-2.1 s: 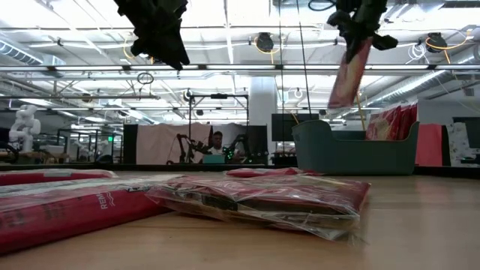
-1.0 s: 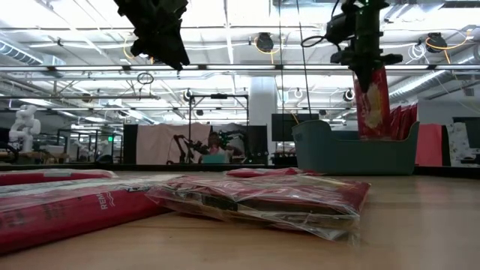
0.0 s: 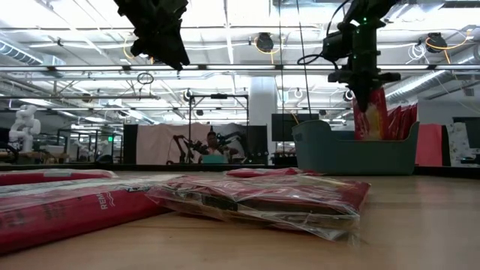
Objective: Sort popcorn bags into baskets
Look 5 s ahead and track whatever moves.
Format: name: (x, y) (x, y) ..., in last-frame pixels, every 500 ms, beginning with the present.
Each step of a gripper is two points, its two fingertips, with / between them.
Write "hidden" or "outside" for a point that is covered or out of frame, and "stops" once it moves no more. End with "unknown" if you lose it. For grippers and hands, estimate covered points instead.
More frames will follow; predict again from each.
red wrapped popcorn bag: (371, 124) (371, 127) (371, 127) (374, 136) (378, 138) stops
robot's left gripper: (182, 70)/(189, 65) (183, 70)/(189, 65) (183, 70)/(189, 65) (182, 70)/(189, 65) (183, 70)/(189, 65) (182, 70)/(189, 65) (149, 91)/(155, 85) (93, 121)/(98, 115) outside outside outside
robot's right gripper: (366, 112)/(367, 112) (365, 115)/(368, 114) (366, 115)/(368, 114) (363, 113)/(374, 112) (356, 82)/(370, 84) (334, 47)/(346, 57) (315, 28)/(328, 42) (295, 16)/(307, 34) stops

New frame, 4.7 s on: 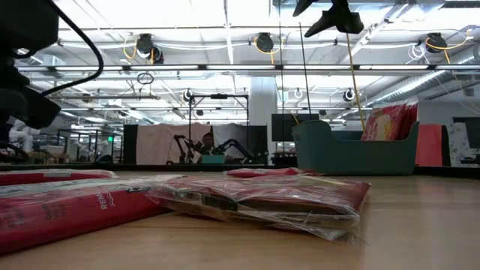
red wrapped popcorn bag: (53, 178) (55, 174) (62, 169) (88, 162) (105, 157) (109, 155) (117, 148) (121, 133) (143, 101) (179, 62) (196, 32)
robot's left gripper: outside outside outside (35, 156)/(35, 156) (72, 144)/(72, 144) (77, 141)/(77, 141) (98, 121)/(98, 121) (121, 98)/(123, 92) (145, 45)/(152, 15) (141, 33)/(146, 14) (156, 20)/outside
robot's right gripper: (294, 18)/(305, 36) (294, 19)/(305, 36) (281, 10)/(292, 27) outside/(285, 16) (214, 42)/(219, 50) (155, 120)/(157, 115) (141, 155)/(143, 140) (141, 134)/(142, 131) (156, 106)/(157, 106) (187, 47)/(188, 49) (200, 17)/(201, 20)

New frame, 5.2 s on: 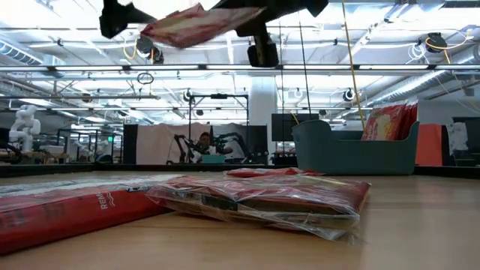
red wrapped popcorn bag: (201, 25) (205, 13) (210, 7) (214, 5) hidden hidden hidden hidden hidden hidden (311, 35)
robot's left gripper: (160, 24)/outside (188, 28)/outside (203, 9)/(203, 6) outside outside outside outside outside outside (168, 34)/(175, 11) (168, 59)/(176, 42)
robot's right gripper: (204, 16)/(205, 19) (208, 5)/(209, 8) (214, 10)/(215, 15) outside/(247, 12) outside outside outside outside outside outside (308, 10)/(309, 11)

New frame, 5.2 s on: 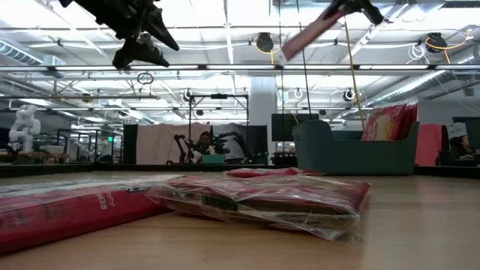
red wrapped popcorn bag: (311, 35) (330, 64) (347, 87) (361, 107) (365, 118) (368, 128) (367, 134) (369, 136) (374, 138) stops
robot's left gripper: (170, 66)/(179, 50) (172, 68)/(180, 54) (172, 68)/(180, 54) (171, 69)/(180, 54) (171, 69)/(180, 54) (172, 69)/(180, 54) (172, 69)/(180, 54) (171, 69)/(180, 55) (161, 80)/(170, 67) (144, 86)/(151, 67) (77, 56)/(78, 11)
robot's right gripper: (322, 21)/(323, 22) (339, 50)/(340, 51) (349, 79)/(350, 79) (362, 90)/(363, 90) (362, 101)/(363, 101) (371, 111)/(372, 111) (366, 114)/(372, 113) (361, 100)/(376, 99) (339, 52)/(353, 59) (316, 13)/(329, 30) (323, 4)/(332, 24)

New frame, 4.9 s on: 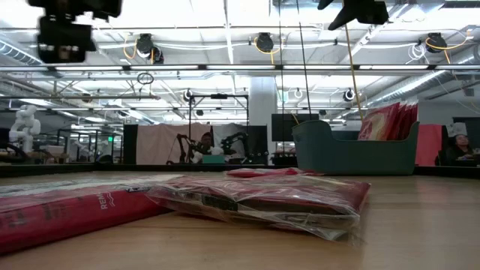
red wrapped popcorn bag with barcode: (64, 206) (64, 206) (64, 206) (65, 206) (67, 206) (74, 207) (98, 207) (112, 203) (106, 197) (117, 186) (135, 176)
red wrapped popcorn bag: (263, 203) (263, 203) (263, 203) (263, 203) (263, 203) (268, 203) (299, 205) (341, 209) (357, 210) (366, 211) (375, 211)
robot's left gripper: (98, 51)/(99, 13) outside outside outside outside outside (23, 221)/(23, 220) (27, 211)/(27, 211) outside (59, 137)/(59, 137) (103, 116)/(103, 116)
robot's right gripper: (320, 9)/(330, 27) outside/(346, 5) outside outside outside outside/(338, 15) (299, 39)/(305, 54) (300, 26)/(300, 36) outside outside (297, 33)/(303, 61)

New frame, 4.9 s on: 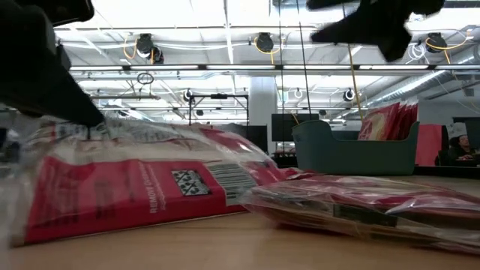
red wrapped popcorn bag with barcode: (133, 177) (139, 173) (139, 173) (153, 172) (159, 169) (166, 140) (209, 66) (242, 34) (264, 38) (281, 39) (276, 22)
red wrapped popcorn bag: (375, 211) (376, 211) (377, 211) (400, 212) (416, 213) (423, 213) stops
robot's left gripper: (96, 119)/(96, 119) (106, 108)/(106, 107) (106, 107)/(106, 107) (121, 109)/(121, 109) (134, 109)/(134, 109) (147, 54)/(144, 32) (129, 31)/(127, 11) (124, 34)/(120, 17) (118, 19)/outside (124, 8)/outside outside
robot's right gripper: (308, 5)/(312, 36) (254, 79)/(264, 110) (217, 109)/(224, 144) (218, 119)/(218, 144) (218, 128)/(218, 133) (214, 108)/(214, 110) (236, 29)/(236, 30) outside outside outside outside

